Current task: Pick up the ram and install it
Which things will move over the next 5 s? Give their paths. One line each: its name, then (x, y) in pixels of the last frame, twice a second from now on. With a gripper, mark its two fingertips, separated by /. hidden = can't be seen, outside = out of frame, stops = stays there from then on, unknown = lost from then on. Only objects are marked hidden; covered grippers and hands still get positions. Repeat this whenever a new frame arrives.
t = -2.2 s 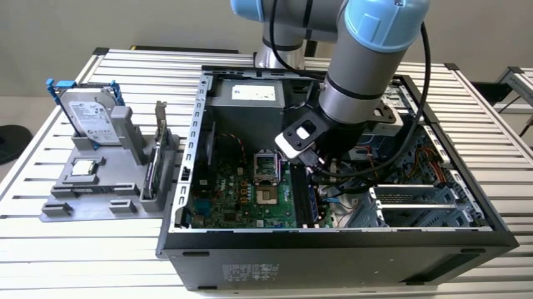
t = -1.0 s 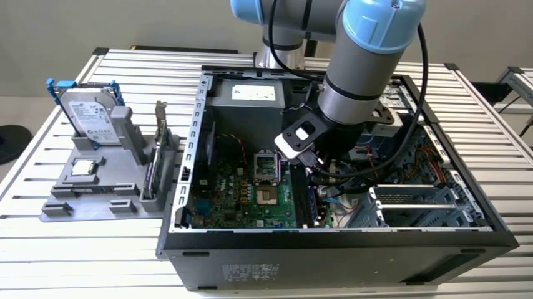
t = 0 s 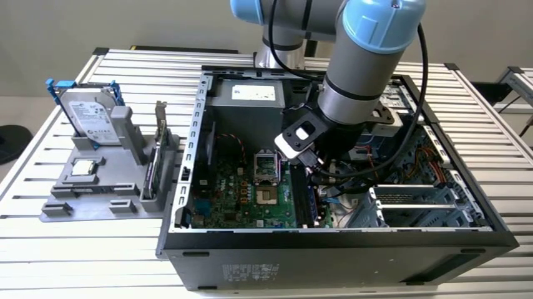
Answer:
gripper: (312, 184)/(312, 184) (312, 184)/(312, 184) (312, 184)/(312, 184) (312, 184)/(312, 184) (312, 185)/(312, 185) (312, 185)/(312, 185) (312, 181)/(312, 181) (315, 175)/(315, 175) (318, 167)/(318, 167) (321, 160)/(321, 160) (323, 153)/(323, 153)

